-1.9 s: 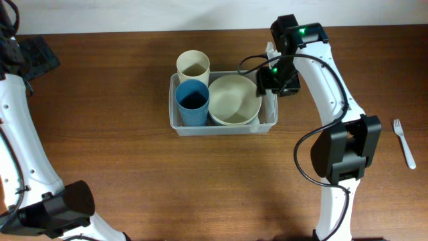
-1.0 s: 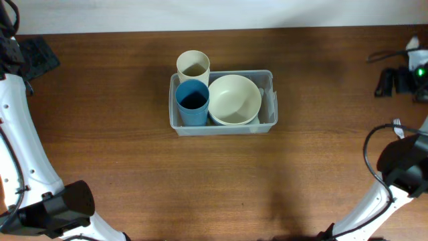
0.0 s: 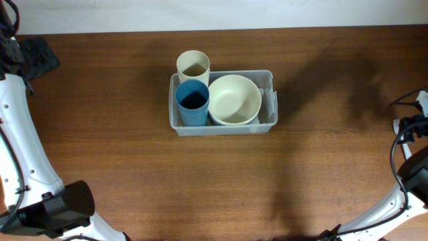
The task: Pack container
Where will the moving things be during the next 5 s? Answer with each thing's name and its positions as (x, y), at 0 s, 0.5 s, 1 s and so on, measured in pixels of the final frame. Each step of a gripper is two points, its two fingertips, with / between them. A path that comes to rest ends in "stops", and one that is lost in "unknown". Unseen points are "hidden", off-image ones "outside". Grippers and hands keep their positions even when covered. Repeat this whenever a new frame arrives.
white plastic fork: (405, 143) (405, 143) (405, 143) (405, 143) (405, 143) (405, 143) (404, 143) (397, 137) (363, 100) (329, 64) (297, 68)
robot's right gripper: (399, 143)/outside (399, 142)/outside (392, 144)/(421, 144) (389, 143)/(417, 143) (388, 144)/(415, 144) (388, 147)/(414, 147) (398, 148)/(406, 149) (402, 148)/(402, 148) (397, 95)/(397, 95) (327, 64)/(327, 64) (287, 66)/(287, 66)

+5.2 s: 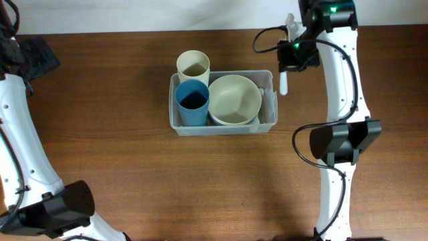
white plastic fork: (284, 70) (268, 84) (263, 95) (262, 100) (260, 101) stops
robot's right gripper: (280, 70)/(280, 70) (261, 85)/(263, 85) (261, 99)/(263, 99) (264, 96)/(278, 97) (291, 58)/(321, 63) (322, 15)/(361, 18) (354, 11)/(397, 19) (397, 15)/outside (365, 78)/(419, 80) (322, 131)/(364, 132) (320, 141)/(361, 141)

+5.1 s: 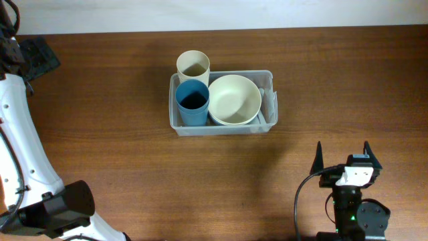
robot's left gripper: (5, 83)/(44, 62) (5, 83)/(44, 62) (5, 83)/(44, 62) (5, 83)/(44, 62) (5, 83)/(44, 62) (5, 83)/(44, 62) (7, 89)/(47, 69) outside/(39, 36) (65, 98)/(104, 84) (77, 139)/(114, 126) (82, 146)/(123, 138)
robot's right gripper: (320, 142)/(361, 142) (317, 144)/(358, 144) (312, 146)/(350, 146) stops

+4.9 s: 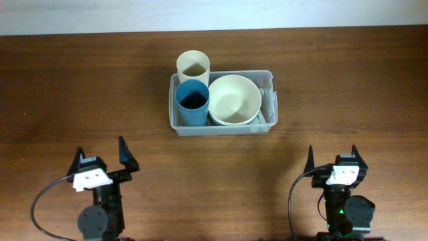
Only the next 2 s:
robot's left gripper: (81, 147)/(119, 137) (93, 152)/(132, 148) (98, 155)/(136, 152) stops

